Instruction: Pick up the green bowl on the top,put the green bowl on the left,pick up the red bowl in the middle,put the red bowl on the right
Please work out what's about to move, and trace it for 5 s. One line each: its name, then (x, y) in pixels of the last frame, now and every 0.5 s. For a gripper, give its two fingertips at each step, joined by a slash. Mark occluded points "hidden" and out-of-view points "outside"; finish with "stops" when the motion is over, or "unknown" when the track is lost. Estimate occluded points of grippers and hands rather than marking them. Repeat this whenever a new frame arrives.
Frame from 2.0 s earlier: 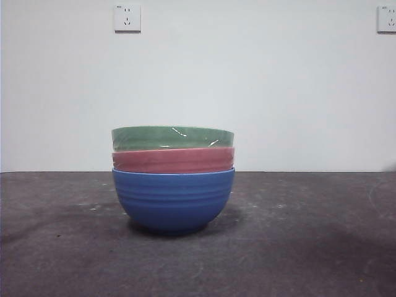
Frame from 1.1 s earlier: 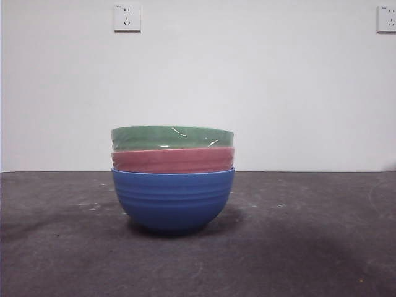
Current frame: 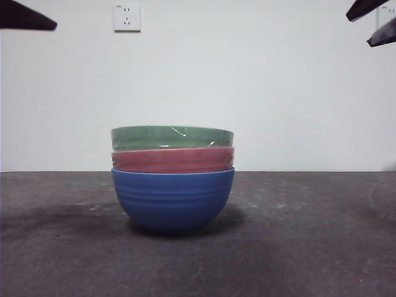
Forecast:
green bowl: (173, 160) (173, 160) (173, 160) (172, 158) (160, 119) (56, 61) (26, 164) (39, 196) (42, 204) stops
left gripper: (56, 26)/(64, 0) (95, 47)/(110, 1) (151, 85)/(169, 67) (166, 134)/(176, 131) (165, 87)/(174, 90) (67, 33)/(77, 34) (33, 131)/(47, 133) (43, 143)/(71, 146) outside outside outside
right gripper: (348, 18)/(369, 44) (340, 17)/(364, 47) (338, 18)/(361, 49) (338, 19)/(362, 50) (339, 20)/(362, 51) (339, 20)/(363, 51) (338, 19)/(361, 49) (335, 15)/(358, 46) (279, 4)/(300, 30) (189, 78)/(214, 90) (146, 172)/(169, 167)

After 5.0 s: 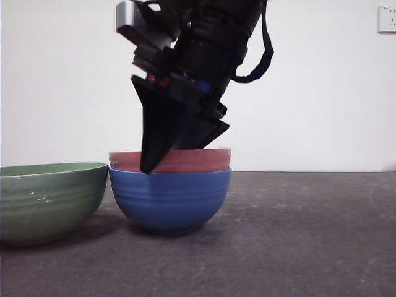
red bowl: (170, 182) (183, 176) (216, 132) (334, 101) (331, 185) (329, 200) stops
blue bowl: (170, 200) (181, 195) (186, 200) stops
right gripper: (146, 172)/(170, 167) (150, 160)/(158, 156) (183, 117)/(190, 113) (291, 88)/(300, 83) (283, 170)/(291, 163) (290, 46)/(310, 50) outside outside outside outside outside

